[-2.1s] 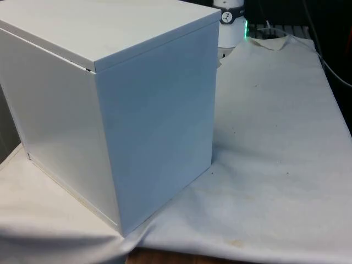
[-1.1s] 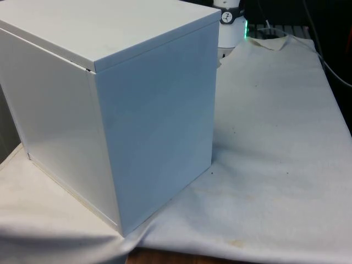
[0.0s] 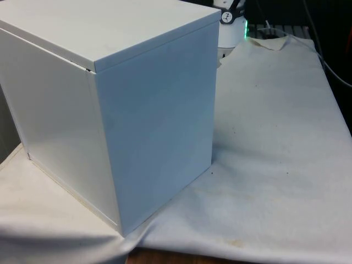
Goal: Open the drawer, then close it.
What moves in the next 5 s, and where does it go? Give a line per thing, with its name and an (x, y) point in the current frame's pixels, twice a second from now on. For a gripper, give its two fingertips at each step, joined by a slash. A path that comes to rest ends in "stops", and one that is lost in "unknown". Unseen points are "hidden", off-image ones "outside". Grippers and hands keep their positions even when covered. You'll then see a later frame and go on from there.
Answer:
black robot gripper: outside outside (205, 5)/(238, 9) (199, 12)/(232, 18) (190, 14)/(222, 20) (181, 16)/(212, 23) (175, 15)/(206, 22) (171, 14)/(201, 21) stops

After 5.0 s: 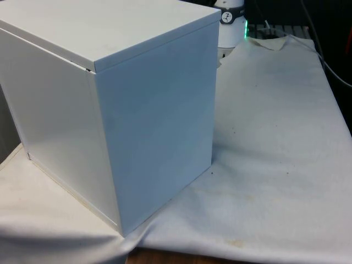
black robot gripper: (169, 14)/(200, 21) (171, 15)/(201, 23) (171, 17)/(201, 24) (171, 18)/(202, 25) (169, 18)/(199, 25) (166, 17)/(194, 24) (167, 17)/(189, 22) (172, 17)/(183, 20) (175, 18)/(180, 19) (177, 17)/(182, 18) (189, 14)/(193, 15)

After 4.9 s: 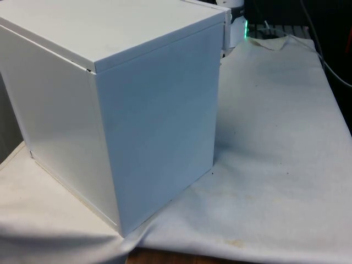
white drawer: (131, 34) (151, 29) (166, 25) (177, 21) (181, 22) (181, 24) (179, 25) (178, 26) (177, 31) (178, 35) (178, 35)
black robot gripper: (186, 15)/(190, 16) (201, 10)/(206, 12) (214, 6)/(219, 7) (222, 2)/(227, 4) (226, 3)/(231, 4) (225, 6)/(229, 7) (221, 9)/(226, 11) (217, 9)/(226, 11) (208, 11)/(230, 15) (205, 16)/(235, 21) (206, 21)/(237, 28)

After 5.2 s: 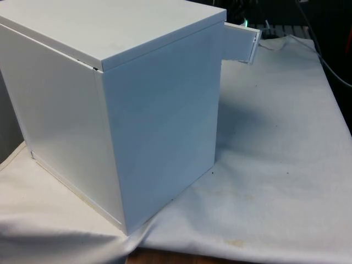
white drawer: (178, 35) (178, 35) (175, 33) (164, 30) (152, 30) (142, 32) (130, 35) hidden hidden hidden hidden
black robot gripper: (207, 24)/(237, 30) (201, 26)/(231, 32) (195, 25)/(224, 31) (193, 16)/(222, 22) (186, 11)/(215, 17) (178, 12)/(207, 18) (169, 14)/(198, 20) (163, 15)/(192, 21) (160, 15)/(189, 21) stops

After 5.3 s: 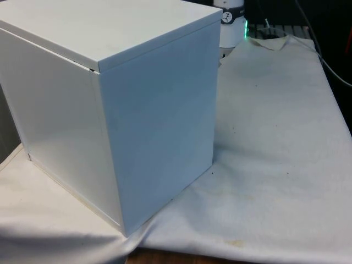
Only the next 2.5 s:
black robot gripper: (160, 15)/(189, 21) (161, 14)/(190, 20) (161, 13)/(190, 19) (164, 10)/(193, 16) (168, 4)/(197, 10) outside

